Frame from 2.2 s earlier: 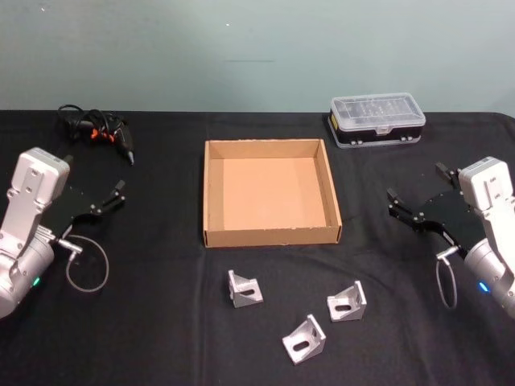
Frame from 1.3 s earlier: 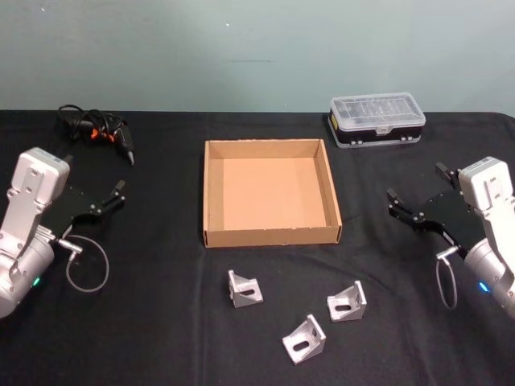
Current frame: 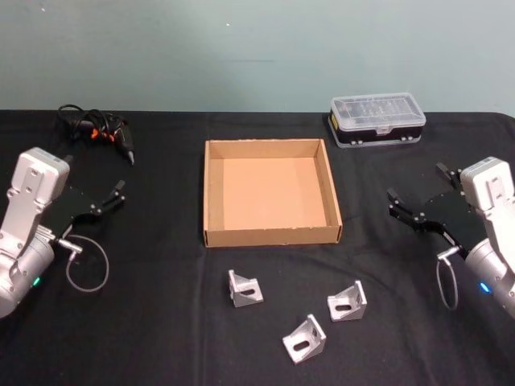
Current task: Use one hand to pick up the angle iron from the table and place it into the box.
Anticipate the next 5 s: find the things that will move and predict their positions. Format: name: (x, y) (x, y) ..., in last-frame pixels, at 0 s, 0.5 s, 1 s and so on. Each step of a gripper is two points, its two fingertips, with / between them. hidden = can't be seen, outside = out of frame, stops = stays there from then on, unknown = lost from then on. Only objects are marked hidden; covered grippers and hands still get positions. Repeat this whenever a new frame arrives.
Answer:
silver angle bracket: (348, 302) (348, 302) (348, 302) (348, 302) (348, 302) (348, 302) (348, 302) (348, 302) (348, 302) (347, 302) (340, 268)
robot's right gripper: (393, 193)/(439, 168) (401, 192)/(445, 162) (398, 214)/(429, 168) (404, 255)/(413, 197) (404, 298)/(400, 240) (389, 311)/(382, 255) (370, 321)/(363, 265) (359, 323)/(353, 268) (357, 326)/(351, 272) (354, 314)/(351, 281) (354, 307)/(352, 281)

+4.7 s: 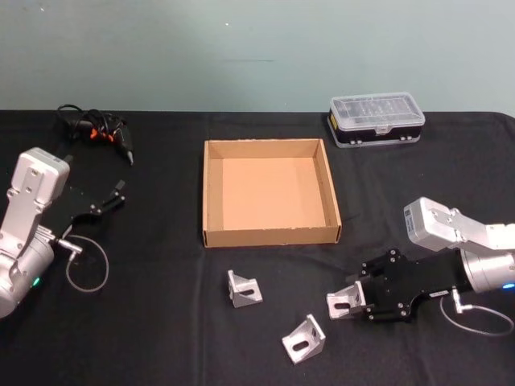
silver angle bracket: (347, 302) (335, 246) (316, 198) (295, 181) (290, 184) (290, 194) stops
robot's right gripper: (354, 309)/(351, 283) (351, 282)/(350, 256) (318, 201)/(328, 179) (294, 181)/(309, 166) (286, 185)/(302, 171) (289, 192)/(306, 177) (282, 187)/(314, 159) (302, 178)/(338, 149) (318, 201)/(356, 168) (316, 258)/(351, 221) (310, 310)/(343, 272)

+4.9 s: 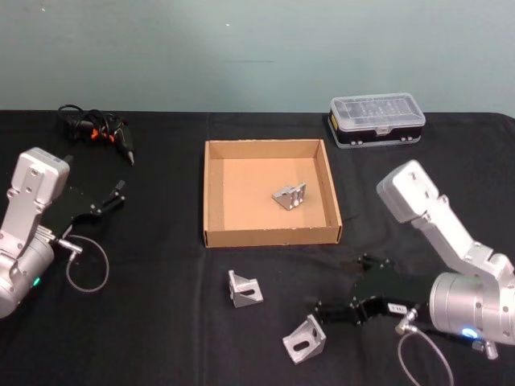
silver angle bracket: (305, 340) (305, 340) (305, 340) (305, 340) (305, 340) (307, 328) (309, 316) (312, 270) (305, 191) (269, 188) (253, 192)
robot's right gripper: (311, 302)/(344, 264) (306, 332)/(339, 293) (302, 343)/(335, 304) (297, 346)/(330, 308) (300, 343)/(323, 316) (309, 334)/(317, 325) (315, 329)/(318, 326) (325, 261)/(328, 258) (317, 179)/(320, 176) (274, 173)/(277, 170) (259, 183)/(261, 180)

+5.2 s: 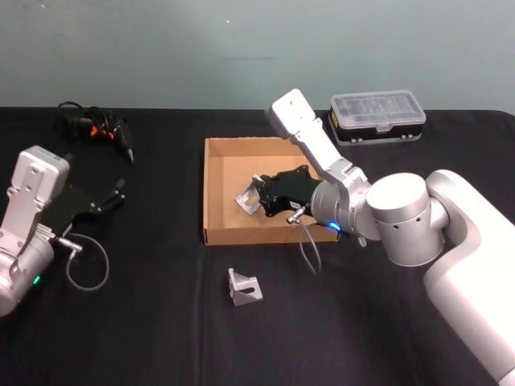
robot's right gripper: (260, 186)/(263, 183) (258, 189)/(264, 183) (252, 187)/(276, 167) (267, 196)/(301, 160) (280, 244)/(298, 192) (284, 306)/(286, 248) (267, 325)/(266, 268) (252, 323)/(251, 268) (240, 313)/(240, 259) (234, 317)/(233, 264) (229, 318)/(229, 264)

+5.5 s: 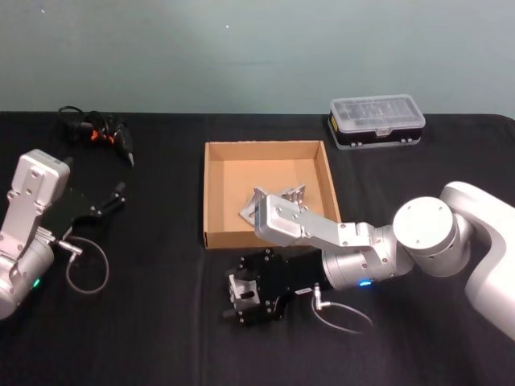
silver angle bracket: (243, 294) (245, 285) (269, 228) (303, 163) (289, 148) (278, 152) (278, 157) (278, 168) (278, 175) stops
robot's right gripper: (229, 313)/(230, 274) (232, 299)/(233, 274) (250, 240)/(257, 217) (285, 167)/(301, 151) (273, 148)/(290, 135) (263, 149)/(279, 137) (263, 155)/(279, 144) (259, 164)/(279, 150) (252, 162)/(287, 137) (270, 153)/(308, 126) (313, 153)/(355, 116)

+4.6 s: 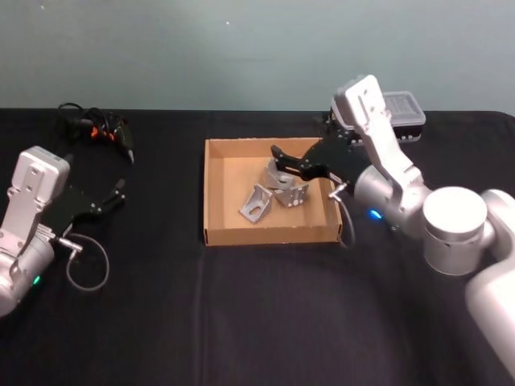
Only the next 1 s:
robot's right gripper: (276, 152)/(315, 123) (320, 154)/(363, 118) (342, 175)/(386, 142)

